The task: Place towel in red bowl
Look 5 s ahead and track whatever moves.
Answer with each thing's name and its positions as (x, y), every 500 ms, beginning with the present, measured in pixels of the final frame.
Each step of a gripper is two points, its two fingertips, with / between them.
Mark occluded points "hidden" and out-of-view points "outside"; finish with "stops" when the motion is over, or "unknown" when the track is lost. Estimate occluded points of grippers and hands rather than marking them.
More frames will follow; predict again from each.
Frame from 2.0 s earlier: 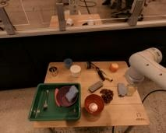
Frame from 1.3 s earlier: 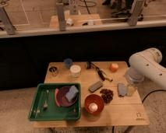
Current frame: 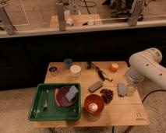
grey folded towel: (123, 90) (123, 90) (123, 90) (123, 90) (123, 90) (123, 90) (123, 90) (122, 89) (121, 88) (122, 86) (124, 84)
robot's right gripper: (128, 96)/(123, 77) (126, 98)/(121, 80) (125, 101)/(119, 83) (125, 99)/(120, 81) (124, 91)/(120, 75) (123, 91)/(119, 75) (122, 93)/(119, 78) (123, 96)/(119, 82) (122, 94)/(121, 87) (122, 91)/(122, 90) (123, 89)/(122, 88)

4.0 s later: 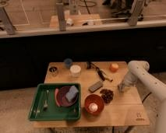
grey folded towel: (121, 88) (122, 86) (124, 84) (122, 82) (118, 82) (114, 84) (112, 88) (107, 93) (103, 98) (99, 101) (96, 103)
robot's right gripper: (122, 94)/(121, 87) (122, 91)/(122, 90) (123, 89)/(122, 88) (121, 84)/(120, 83) (117, 85)/(116, 83) (112, 88)/(112, 87) (111, 90)/(110, 89) (106, 96)/(105, 95) (103, 101)/(102, 100) (99, 104)/(98, 103) (98, 106)/(97, 105)

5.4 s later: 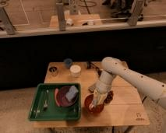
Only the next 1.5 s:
robot's right gripper: (96, 104)/(95, 104) (94, 106)/(94, 105) (97, 109)/(90, 103) (101, 112)/(88, 99)

